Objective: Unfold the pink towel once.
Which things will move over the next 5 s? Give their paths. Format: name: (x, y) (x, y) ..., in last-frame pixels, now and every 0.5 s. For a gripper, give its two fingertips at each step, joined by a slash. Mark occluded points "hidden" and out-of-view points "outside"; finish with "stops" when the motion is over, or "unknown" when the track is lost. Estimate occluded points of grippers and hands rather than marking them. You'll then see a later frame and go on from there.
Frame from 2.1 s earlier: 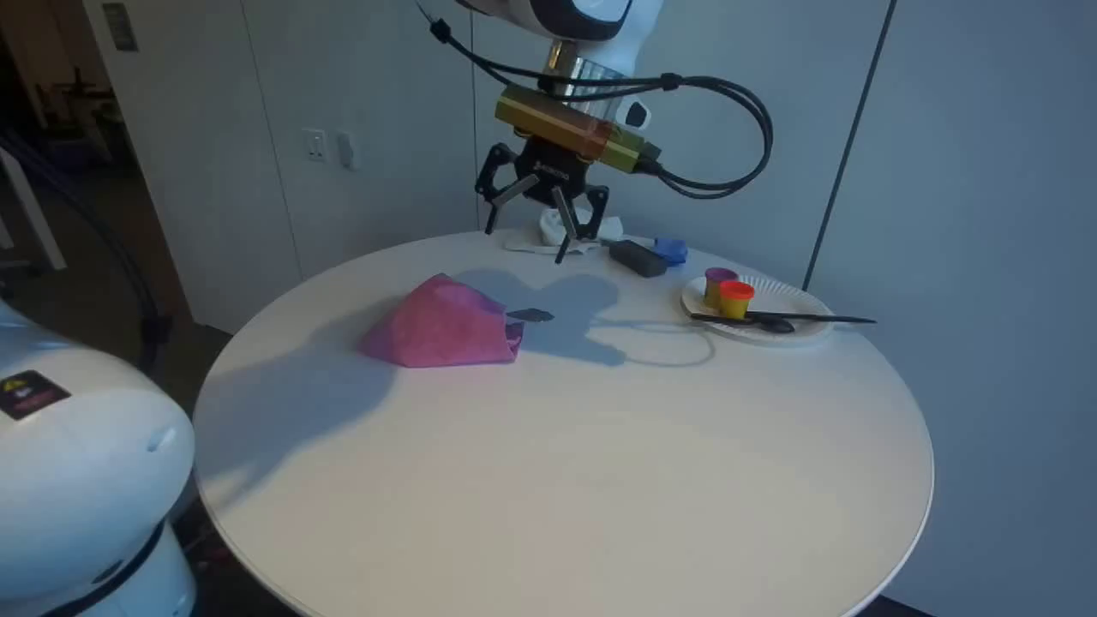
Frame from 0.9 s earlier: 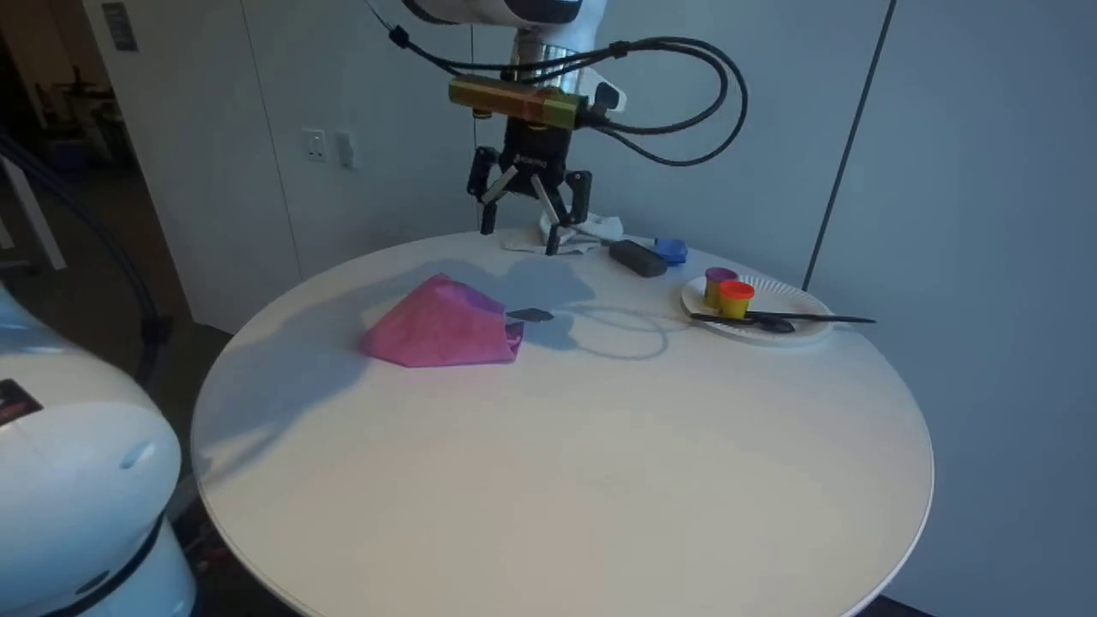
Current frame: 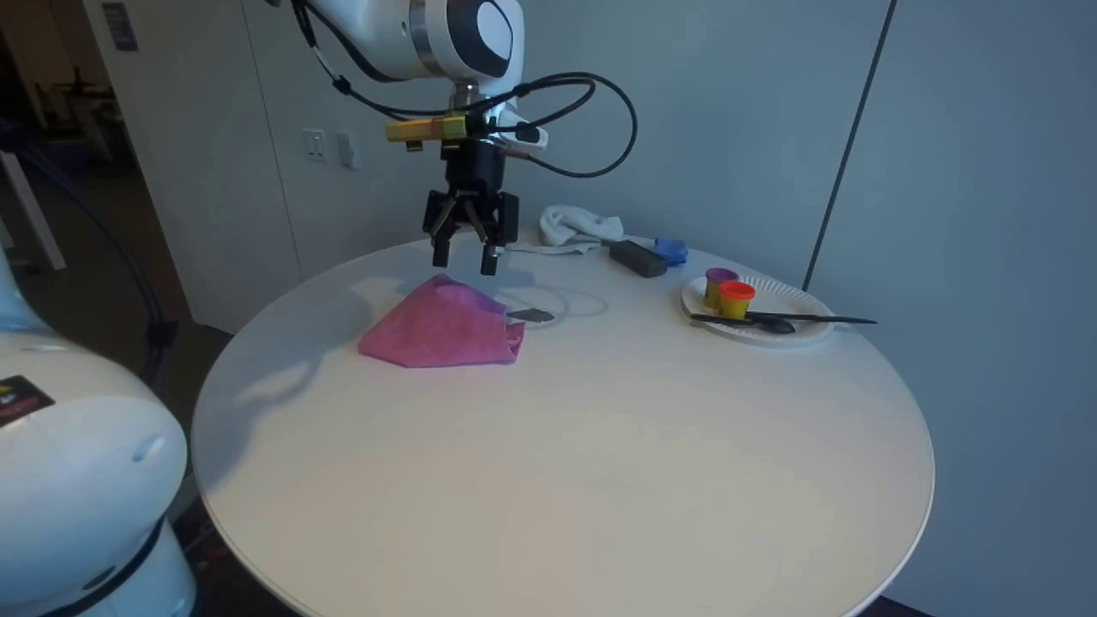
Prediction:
pink towel: (444, 327) (444, 327) (443, 328) (443, 329) (460, 327) (513, 286) (553, 253) (552, 283) (545, 303) stops
gripper: (489, 275)/(443, 268) (473, 285)/(430, 266) (462, 301)/(425, 281) (447, 303)/(433, 296) (458, 301)/(453, 300) (519, 243)/(514, 243) (550, 196)/(544, 197) (549, 225)/(538, 228) (538, 218)/(497, 229) (521, 249)/(464, 257) (547, 268)/(492, 277)

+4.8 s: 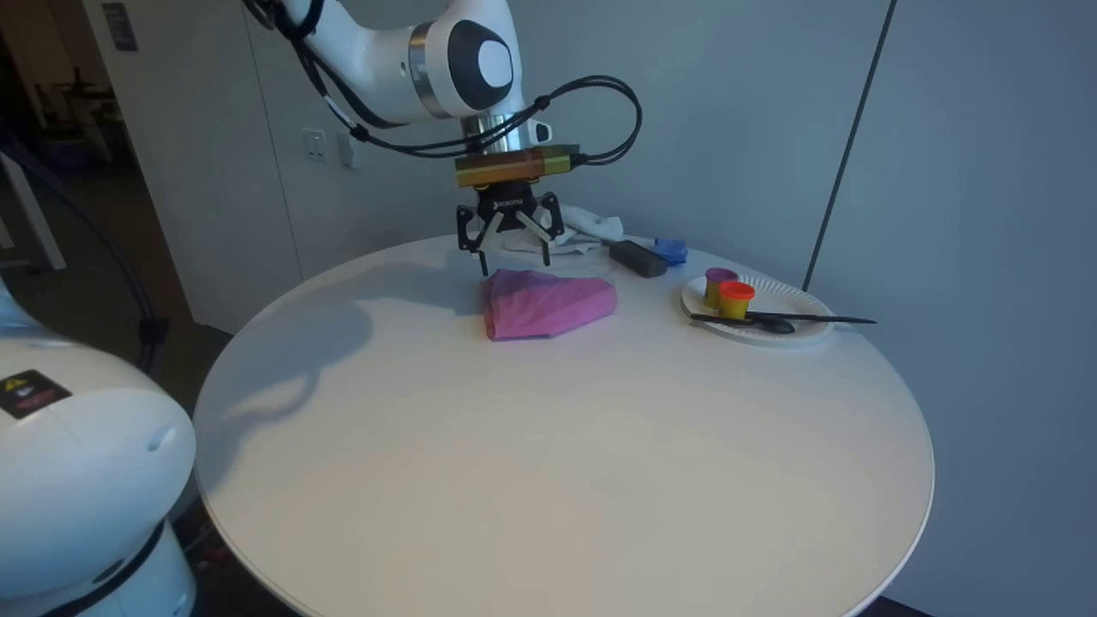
pink towel: (545, 303) (545, 303) (545, 303) (545, 303) (545, 303) (545, 303) (544, 301) (542, 302) (538, 313) (534, 341) (532, 361)
gripper: (544, 264)/(488, 274) (547, 264)/(493, 273) (549, 264)/(497, 273) (541, 263)/(491, 273) (541, 269)/(492, 278) (531, 278)/(506, 283) (522, 272)/(519, 273) (546, 246)/(541, 248) (555, 265)/(550, 267) (529, 328)/(523, 330) (543, 336)/(510, 340)

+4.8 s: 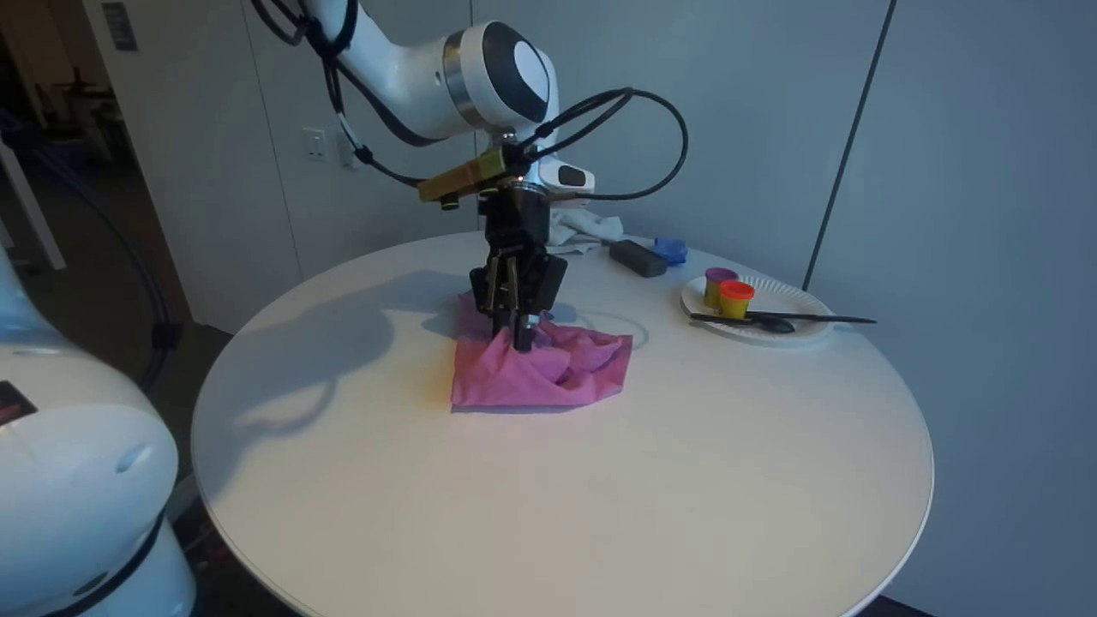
gripper: (525, 350)/(504, 351) (569, 289)/(520, 297) (576, 250)/(523, 249) (524, 266)/(469, 252) (505, 273)/(446, 256) (517, 288)/(459, 279) (522, 302)/(465, 292) (513, 310)/(456, 296) (510, 305)/(454, 291) (501, 307)/(445, 291) (512, 311)/(455, 298)

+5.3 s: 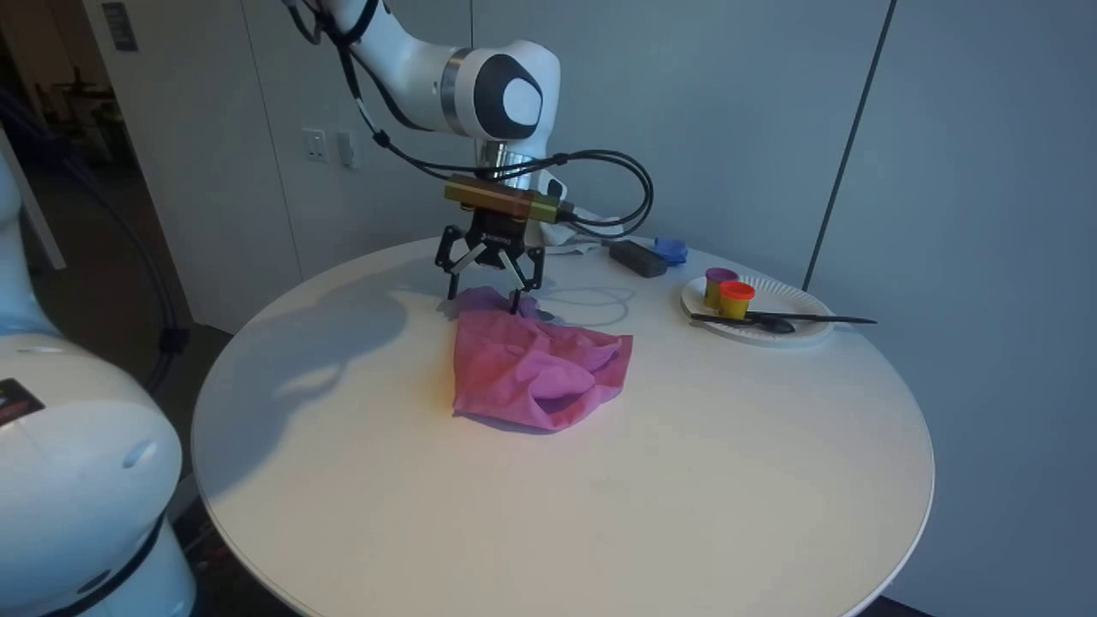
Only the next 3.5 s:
pink towel: (531, 362) (529, 363) (519, 362) (525, 363) (543, 352) (552, 351) (550, 362) (550, 362)
gripper: (512, 314)/(455, 301) (508, 323)/(462, 313) (493, 324)/(478, 321) (492, 322)/(488, 322) (539, 281)/(536, 280) (575, 221)/(571, 223) (544, 241)/(525, 246) (551, 267)/(499, 271)

